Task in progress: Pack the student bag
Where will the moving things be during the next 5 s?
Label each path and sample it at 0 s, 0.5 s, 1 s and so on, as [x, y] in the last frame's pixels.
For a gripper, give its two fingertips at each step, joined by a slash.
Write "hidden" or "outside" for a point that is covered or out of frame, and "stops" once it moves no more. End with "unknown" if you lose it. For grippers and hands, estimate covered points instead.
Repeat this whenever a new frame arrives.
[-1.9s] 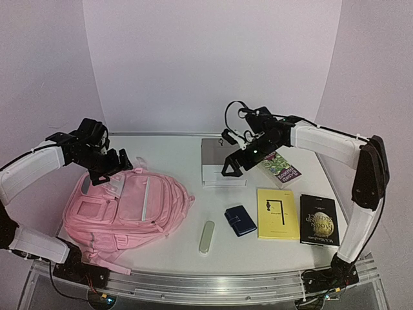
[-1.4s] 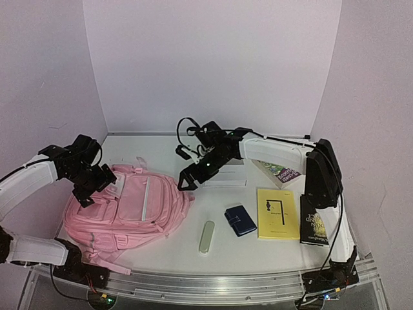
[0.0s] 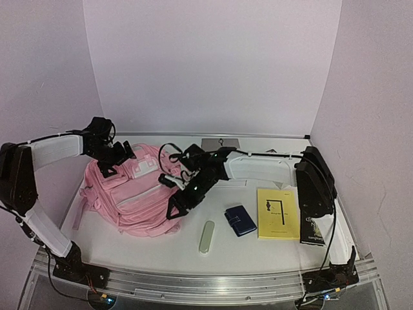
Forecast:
pink backpack: [134, 191] [136, 192] [138, 193] [140, 193] [142, 192] [144, 192] [142, 193] [138, 194] [141, 193] [142, 190] [146, 188]
robot's left gripper: [117, 172]/[135, 157] [98, 196]/[117, 178] [103, 202]/[120, 186] [99, 186]/[118, 171] [104, 202]/[121, 189] [109, 201]/[127, 189] [109, 194]/[129, 181] [96, 205]/[118, 191] [102, 212]/[115, 202] [107, 195]/[109, 193] [111, 187]/[113, 185]
robot's right gripper: [169, 217]/[179, 210] [173, 196]/[186, 192] [167, 210]/[177, 207] [172, 206]/[184, 203] [172, 200]/[183, 197] [175, 185]/[187, 183] [168, 198]/[179, 198] [161, 201]/[172, 201] [166, 200]/[177, 198] [167, 197]/[179, 192] [148, 202]/[160, 185]

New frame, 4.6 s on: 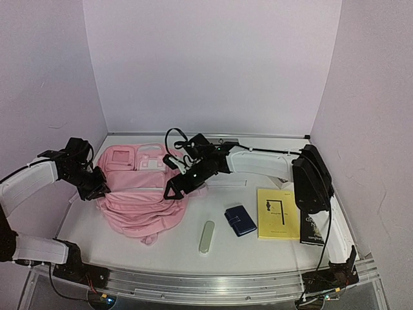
robot's left gripper: [107, 193]/[109, 191] [113, 186]/[115, 184] [114, 184]/[116, 181] [108, 185]/[110, 182] [109, 182]/[111, 180] [110, 183]/[112, 181] [110, 183]/[112, 180] [111, 184]/[114, 181] [102, 163]/[114, 152] [109, 165]/[118, 163] [126, 180]/[137, 187]
robot's right gripper: [165, 198]/[179, 190] [141, 197]/[153, 179] [135, 209]/[145, 192] [159, 208]/[169, 193] [173, 205]/[176, 194] [165, 207]/[166, 198] [169, 212]/[170, 204] [168, 205]/[168, 205] [158, 196]/[158, 196] [156, 196]/[156, 196] [162, 189]/[162, 189]

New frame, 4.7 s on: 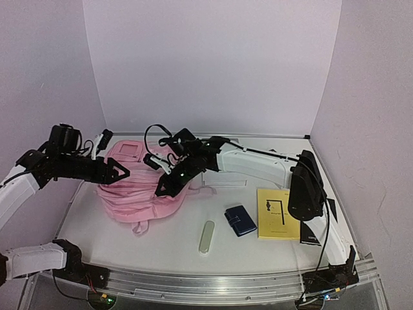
pink backpack: [143, 181] [144, 182] [145, 182] [146, 183] [146, 183] [146, 183] [144, 183] [141, 184] [139, 187] [137, 190] [136, 191]
robot's left gripper: [118, 173]/[129, 173] [130, 181]/[140, 191] [143, 183]/[150, 195] [143, 188]/[149, 198] [144, 192]/[148, 201] [145, 195]/[146, 198] [138, 190]/[138, 190] [135, 190]/[135, 191] [134, 192]/[134, 192] [141, 189]/[148, 201] [145, 194]/[146, 195]
robot's right gripper: [158, 193]/[158, 193] [161, 189]/[161, 189] [157, 196]/[157, 196] [156, 197]/[156, 197] [155, 198]/[155, 198] [155, 198]/[155, 198] [160, 182]/[167, 175] [164, 192]/[167, 178] [166, 186]/[166, 186] [166, 189]/[166, 189] [165, 187]/[166, 185]

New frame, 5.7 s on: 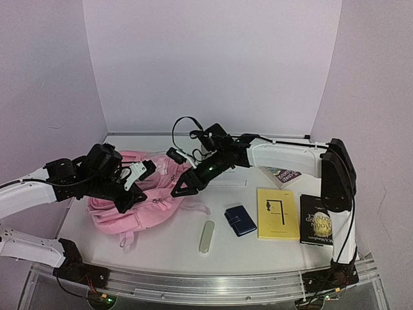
pink backpack: [136, 191] [136, 191] [136, 191] [136, 191] [135, 191] [133, 192] [134, 194] [134, 196] [132, 195] [129, 193] [124, 197]
robot's left gripper: [144, 196]/[145, 197] [144, 196]/[145, 197] [144, 196]/[145, 197] [144, 196]/[145, 198] [140, 193]/[141, 194] [136, 192]/[137, 193] [136, 195]/[137, 196] [137, 198]/[138, 200] [136, 203]/[137, 205] [131, 189]/[132, 191] [130, 195]/[131, 196]
robot's right gripper: [173, 195]/[177, 191] [171, 200]/[173, 197] [166, 205]/[168, 202] [164, 207]/[165, 207] [179, 197]/[179, 197] [188, 187]/[188, 187] [181, 203]/[188, 194] [161, 178]/[163, 164] [153, 199]/[153, 194] [148, 187]/[150, 184] [151, 194]/[152, 184]

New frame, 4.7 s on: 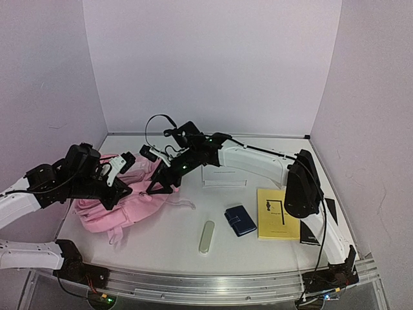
pink backpack: [126, 192] [122, 200] [124, 199] [147, 172] [160, 162] [163, 161] [162, 161] [161, 160] [157, 163] [162, 166] [163, 166]
grey and white book: [223, 161] [223, 161] [223, 161] [225, 161] [232, 161] stops
robot's left gripper: [130, 190]/[131, 191] [131, 197]/[132, 198] [119, 172]/[132, 182] [105, 169]/[131, 171] [122, 183]/[140, 182] [133, 179]/[148, 177] [135, 179]/[144, 177] [136, 175]/[137, 174] [119, 169]/[119, 169] [111, 176]/[117, 175] [129, 188]/[138, 187]
robot's right gripper: [148, 193]/[152, 181] [152, 199]/[152, 187] [152, 193]/[152, 193] [159, 173]/[159, 173] [162, 168]/[162, 168] [160, 170]/[160, 170] [159, 171]/[159, 171] [157, 170]/[157, 170] [155, 175]/[155, 175] [166, 180]/[166, 180] [164, 179]/[164, 179]

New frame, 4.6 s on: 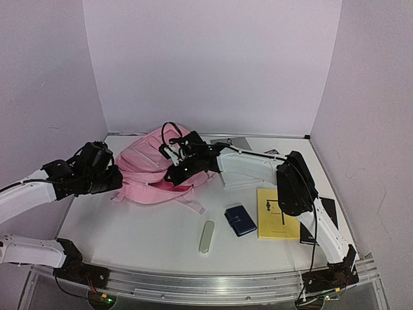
pink backpack: [163, 166] [163, 166] [164, 166] [160, 166] [155, 167] [151, 168] [150, 170] [148, 170] [152, 168] [157, 168] [161, 169]
robot's left gripper: [113, 180]/[122, 177] [131, 188]/[140, 187] [138, 187]/[144, 187] [132, 182]/[133, 182] [116, 181]/[116, 180] [128, 185]/[129, 185] [139, 187]/[139, 187] [134, 187]/[135, 187] [122, 186]/[123, 186] [140, 186]/[141, 186] [144, 183]/[145, 183]
robot's right gripper: [166, 180]/[166, 180] [164, 179]/[164, 179] [162, 180]/[162, 180] [161, 178]/[161, 178] [156, 178]/[156, 178] [160, 183]/[167, 173] [154, 181]/[160, 169] [146, 178]/[146, 178] [159, 175]/[159, 175] [153, 181]/[157, 165] [152, 185]/[154, 174]

